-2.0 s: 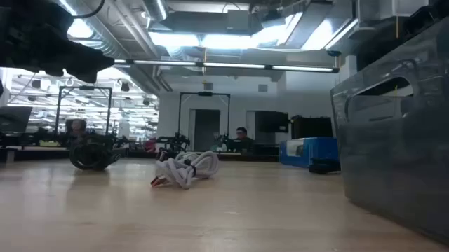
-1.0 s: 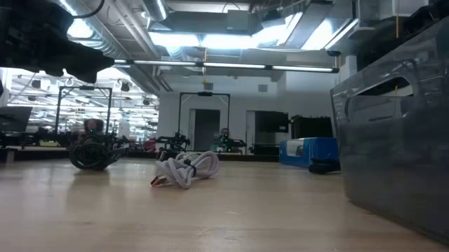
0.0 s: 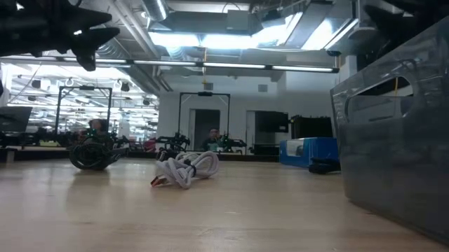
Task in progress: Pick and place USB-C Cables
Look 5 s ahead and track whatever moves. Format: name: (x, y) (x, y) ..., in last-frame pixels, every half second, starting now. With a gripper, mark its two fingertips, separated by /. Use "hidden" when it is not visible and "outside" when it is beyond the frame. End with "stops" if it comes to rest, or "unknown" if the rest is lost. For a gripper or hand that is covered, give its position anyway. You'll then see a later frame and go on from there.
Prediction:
robot's left gripper: (120, 31)/(114, 20) (123, 38)/(119, 28) (123, 39)/(120, 29) (146, 1)/outside (189, 66)/(190, 66) (191, 116)/(190, 120) (185, 129)/(182, 132) (174, 136)/(167, 139) (180, 162)/(174, 166) (176, 164)/(175, 165) (213, 96)/(213, 96)
robot's right gripper: outside/(371, 3) outside (303, 29)/(310, 34) (316, 68)/(324, 73) (319, 72)/(327, 76) (320, 72)/(327, 76) (319, 75)/(327, 78) (317, 81)/(325, 84) (317, 81)/(325, 84) (319, 78)/(327, 79) (321, 74)/(330, 75)

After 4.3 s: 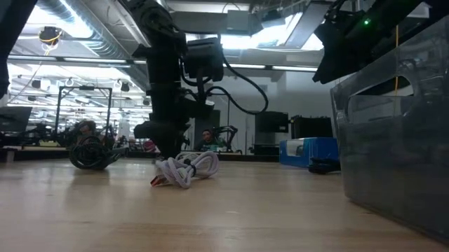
robot's left gripper: (176, 165)/(174, 167) (192, 129)/(192, 129) (263, 41)/(263, 41) outside outside outside outside (339, 89)/(346, 82) (176, 75)/(175, 77) (189, 85)/(191, 84) (199, 120)/(201, 120)
robot's right gripper: (317, 81)/(325, 83) (322, 73)/(331, 74) (324, 83)/(330, 82) (363, 109)/(371, 107) (365, 110)/(372, 109) (367, 111)/(374, 110) (367, 111)/(374, 110) (367, 112)/(374, 112) (358, 110)/(365, 111) stops

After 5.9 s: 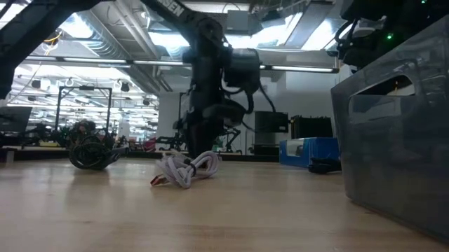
white braided cable with red plugs: (186, 169) (186, 169) (186, 169) (186, 169) (186, 169) (186, 169) (185, 170) (183, 170) (181, 171) (177, 171) (177, 171)
white bundled cable: (192, 160) (194, 160) (288, 12) (414, 154) (418, 165) (422, 176) stops
robot's left gripper: (195, 169)/(198, 169) (202, 168)/(202, 168) outside outside outside (341, 44)/(351, 30) (193, 99)/(202, 97) (195, 135)/(207, 131) (197, 165)/(209, 163) (211, 171)/(223, 168) (177, 146)/(188, 147)

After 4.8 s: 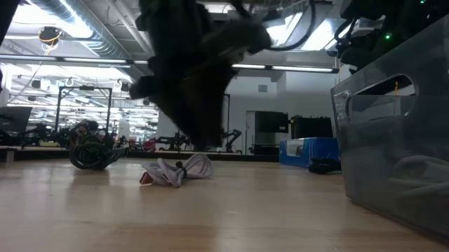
white braided cable with red plugs: (177, 171) (177, 171) (200, 141) (256, 66) hidden hidden hidden hidden hidden hidden hidden
robot's left gripper: (203, 145)/(215, 144) (180, 147)/(191, 147) (184, 174)/(195, 176) (225, 120)/(226, 120) outside outside (405, 11)/outside (246, 46)/(248, 42) (139, 65)/(134, 65) (132, 104)/(131, 101) (151, 98)/(151, 96)
robot's right gripper: (356, 112)/(362, 113) (356, 112)/(362, 113) (355, 112)/(362, 113) (355, 112)/(362, 113) (356, 112)/(363, 113) (357, 113)/(363, 114) (357, 113)/(364, 114) (356, 112)/(362, 113) (331, 100)/(339, 103) (316, 89)/(320, 94) (318, 122)/(322, 123)

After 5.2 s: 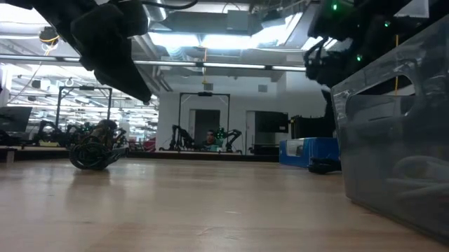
long black bundled cable: (345, 167) (345, 167) (308, 164) (273, 164) (242, 165) (231, 154) (251, 127) (270, 100) (282, 84) hidden hidden
robot's left gripper: (151, 98)/(151, 96) (151, 98)/(152, 95) (151, 98)/(152, 95) (162, 91)/(163, 87) (223, 131)/(227, 128) (223, 130)/(225, 129) (209, 179)/(212, 179) (219, 167)/(219, 167) (320, 23)/(321, 22) outside outside
robot's right gripper: (325, 135)/(329, 136) (376, 148)/(386, 144) (349, 170)/(360, 167) (286, 122)/(292, 129) (317, 84)/(322, 90) (345, 91)/(350, 96) (346, 92)/(350, 97) (342, 91)/(347, 95) (339, 84)/(346, 85) (342, 83)/(350, 84) (346, 85)/(353, 86)

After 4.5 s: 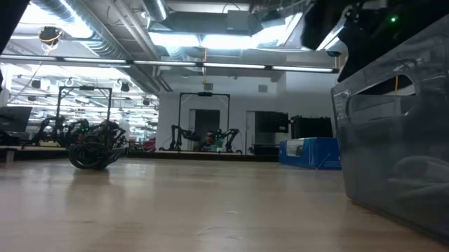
black coiled cable: (95, 156) (95, 156) (95, 156) (95, 156) (98, 156) (238, 159) hidden hidden hidden hidden hidden
robot's left gripper: outside outside (247, 71)/(248, 68) (147, 77)/(142, 79) (71, 143)/(71, 147) (191, 114)/(195, 113) (148, 114)/(148, 115) (96, 102)/(90, 102) (104, 118)/(101, 117) (126, 90)/(123, 87) (114, 94)/(109, 91)
robot's right gripper: (342, 83)/(350, 84) (346, 85)/(353, 86) (350, 90)/(356, 91) (350, 90)/(357, 93) (349, 92)/(356, 94) (347, 92)/(354, 94) (374, 106)/(378, 108) (372, 105)/(376, 107) (362, 100)/(367, 104) stops

